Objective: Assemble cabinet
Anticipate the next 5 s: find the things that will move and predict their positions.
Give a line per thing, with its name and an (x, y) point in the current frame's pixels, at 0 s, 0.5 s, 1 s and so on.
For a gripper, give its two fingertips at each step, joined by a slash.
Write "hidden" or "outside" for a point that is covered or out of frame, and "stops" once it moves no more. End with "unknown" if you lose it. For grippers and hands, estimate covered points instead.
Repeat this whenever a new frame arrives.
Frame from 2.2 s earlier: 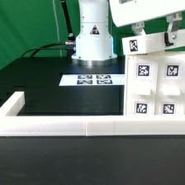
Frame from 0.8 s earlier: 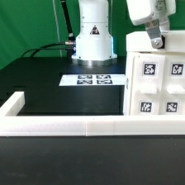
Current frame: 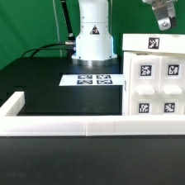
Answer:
gripper: (171, 28)/(167, 29) (165, 29)/(183, 24) (159, 30)/outside (154, 32)/outside (151, 32)/outside (153, 33)/outside (157, 33)/(176, 29) (142, 40)/(165, 34) (143, 46)/(168, 39) (146, 45)/(165, 40) (141, 45)/(168, 40)

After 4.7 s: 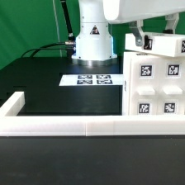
white cabinet top block: (158, 44) (159, 45) (159, 44) (159, 44) (159, 43) (161, 43) (162, 42) (156, 43) (152, 45) stops
white cabinet body with doors: (156, 87) (155, 88) (157, 87) (157, 87) (157, 87) (156, 86) (155, 84) (152, 85) (150, 86) stops
gripper: (144, 45)/(166, 40) (141, 45)/(170, 40) (146, 44)/(177, 40) (148, 44)/(177, 41) (153, 44)/(175, 41) (160, 43)/(171, 42) (166, 42)/(169, 43) (170, 40)/(169, 42) (174, 23)/(174, 22) (166, 26)/(183, 21) (161, 28)/outside

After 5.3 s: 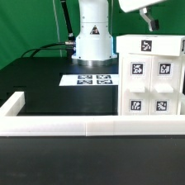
gripper: (158, 29)/outside (155, 30)/outside (152, 29)/(182, 24) (152, 35)/(171, 32) (148, 47)/(164, 42) (149, 47)/(161, 43) (143, 47)/(165, 43) (141, 47)/(169, 42) (139, 46)/(170, 42) (137, 46)/(166, 41) (138, 45)/(163, 42)

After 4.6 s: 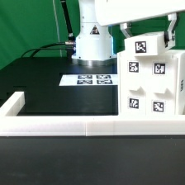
white cabinet top block: (150, 44) (151, 44) (153, 44) (157, 43) (160, 43) (163, 43) (166, 45) stops
white cabinet body with doors: (151, 85) (151, 85) (151, 85) (153, 84) (155, 83) (160, 84) (163, 86) stops
gripper: (136, 46)/(165, 41) (138, 45)/(163, 42) (140, 45)/(161, 42) (150, 43)/(160, 42) (158, 41)/(158, 42) (165, 39)/(157, 42) (171, 39)/(161, 43) (175, 27)/(164, 29) (173, 26)/(168, 26) (165, 29)/outside (162, 31)/outside

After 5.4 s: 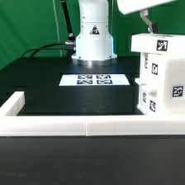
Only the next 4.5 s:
white cabinet body with doors: (163, 86) (163, 86) (163, 86) (163, 86) (163, 86) (162, 86) (161, 86) (160, 86) (158, 86) (157, 86)
gripper: (158, 32)/outside (159, 33)/outside (157, 37)/(182, 29) (157, 41)/(172, 34) (157, 46)/(169, 40) (156, 46)/(170, 40) (151, 46)/(174, 40) (151, 45)/(180, 40) (153, 44)/(183, 41) (145, 45)/outside

